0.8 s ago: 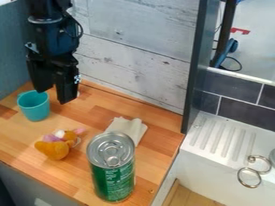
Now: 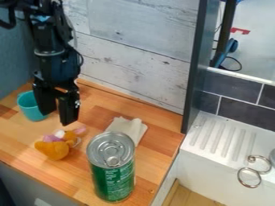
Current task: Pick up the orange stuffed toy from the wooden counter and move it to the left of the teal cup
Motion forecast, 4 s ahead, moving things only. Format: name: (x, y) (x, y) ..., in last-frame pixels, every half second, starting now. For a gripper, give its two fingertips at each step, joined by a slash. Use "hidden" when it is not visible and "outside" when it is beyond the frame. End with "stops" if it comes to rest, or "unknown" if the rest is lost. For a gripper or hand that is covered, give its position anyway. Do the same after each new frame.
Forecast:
orange stuffed toy: (58, 145) (58, 147) (55, 149) hidden hidden hidden hidden hidden (0, 131)
black robot gripper: (48, 113)/(69, 124) (51, 134)/(72, 145) (54, 147)/(71, 157) (20, 128)/(29, 137) outside (0, 118)/(0, 125) (0, 126)/(3, 133) (0, 116)/(1, 126) (0, 111)/(0, 121)

